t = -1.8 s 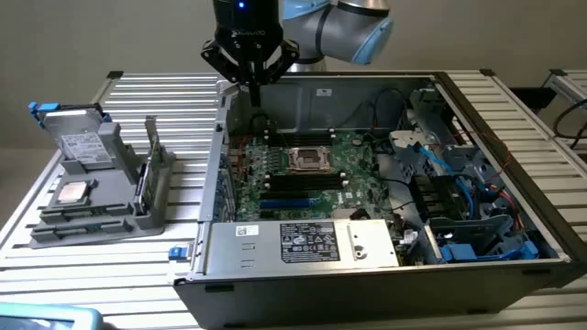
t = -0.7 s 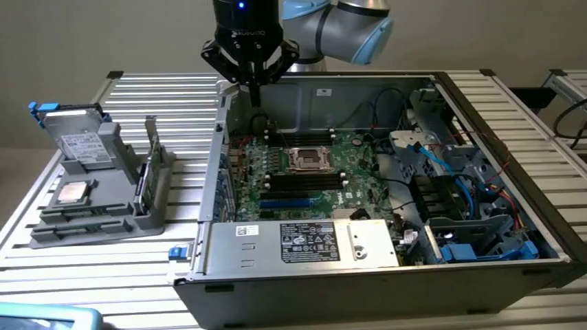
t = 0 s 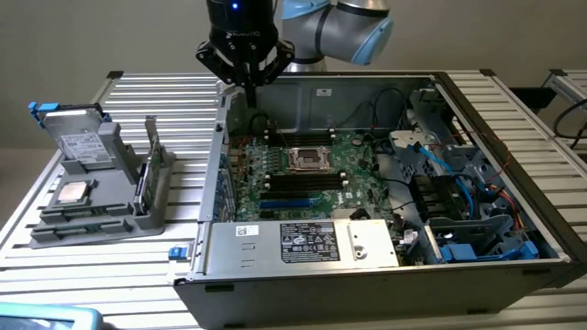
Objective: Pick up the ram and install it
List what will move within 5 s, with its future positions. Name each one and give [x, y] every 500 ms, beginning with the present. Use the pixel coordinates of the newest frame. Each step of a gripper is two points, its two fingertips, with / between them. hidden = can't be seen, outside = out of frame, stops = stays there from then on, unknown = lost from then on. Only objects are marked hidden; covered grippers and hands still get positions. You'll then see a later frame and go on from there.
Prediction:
gripper: [253, 103]/[252, 103] [249, 105]/[249, 105] [241, 107]/[240, 107] [228, 111]/[228, 111] [213, 114]/[212, 114] [196, 116]/[195, 116] [179, 119]/[178, 119] [162, 121]/[161, 121] [146, 124]/[146, 124] [135, 126]/[135, 126] [121, 131]/[120, 131]

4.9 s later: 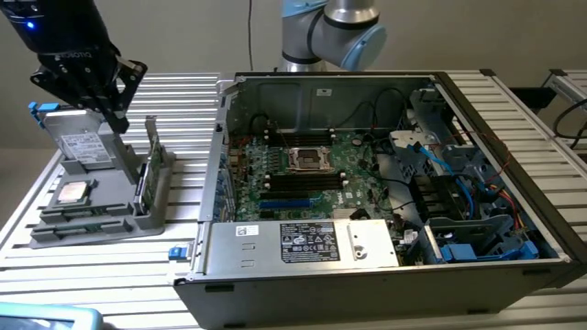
gripper: [124, 130]/[123, 130] [109, 135]/[108, 135] [94, 140]/[94, 140] [80, 147]/[79, 147] [66, 154]/[65, 154] [59, 158]/[59, 158] [54, 162]/[54, 162] [57, 165]/[57, 165] [61, 167]/[61, 167] stops

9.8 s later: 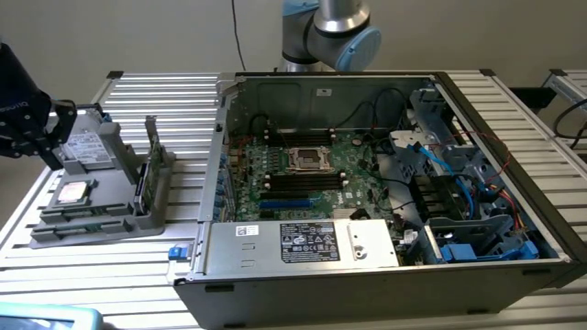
gripper: [57, 168]/[56, 168] [62, 166]/[50, 171] [68, 163]/[44, 174] [67, 162]/[44, 174] [66, 162]/[44, 175] [66, 161]/[45, 176] [65, 161]/[45, 176] [64, 161]/[46, 176] [64, 162]/[47, 177] [64, 162]/[49, 179] [64, 164]/[51, 181]

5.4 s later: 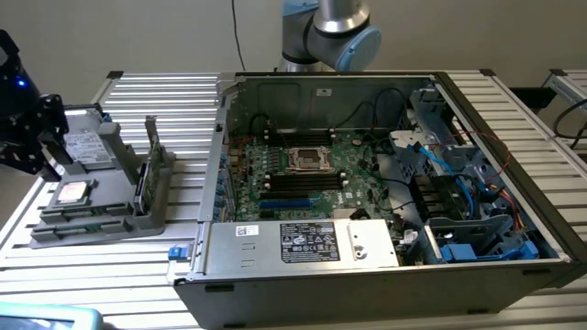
gripper: [64, 166]/[53, 182] [65, 168]/[56, 185] [64, 173]/[56, 190] [63, 182]/[54, 200] [63, 184]/[55, 202] [65, 190]/[57, 207] [66, 198]/[58, 216] [71, 202]/[63, 220] [74, 206]/[67, 223] [77, 210]/[70, 227] [78, 214]/[72, 232]

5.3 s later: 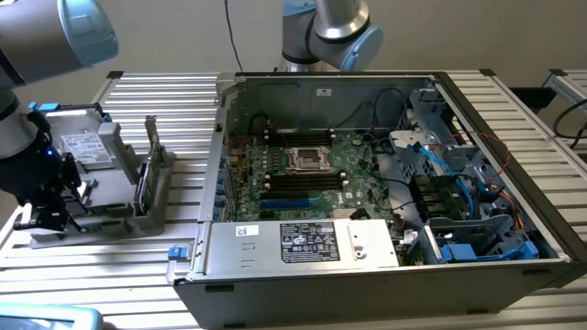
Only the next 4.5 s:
green RAM stick: [81, 229] [81, 229] [81, 229] [81, 229] [81, 229] [80, 229] [79, 228] [77, 225] [74, 221] [70, 217]
gripper: [80, 217]/[74, 234] [82, 220]/[77, 238] [85, 223]/[80, 240] [87, 223]/[82, 240] [86, 224]/[82, 240] [84, 225]/[80, 240] [82, 232]/[82, 235] [82, 232]/[81, 235] [77, 228]/[76, 231] [72, 224]/[71, 227]

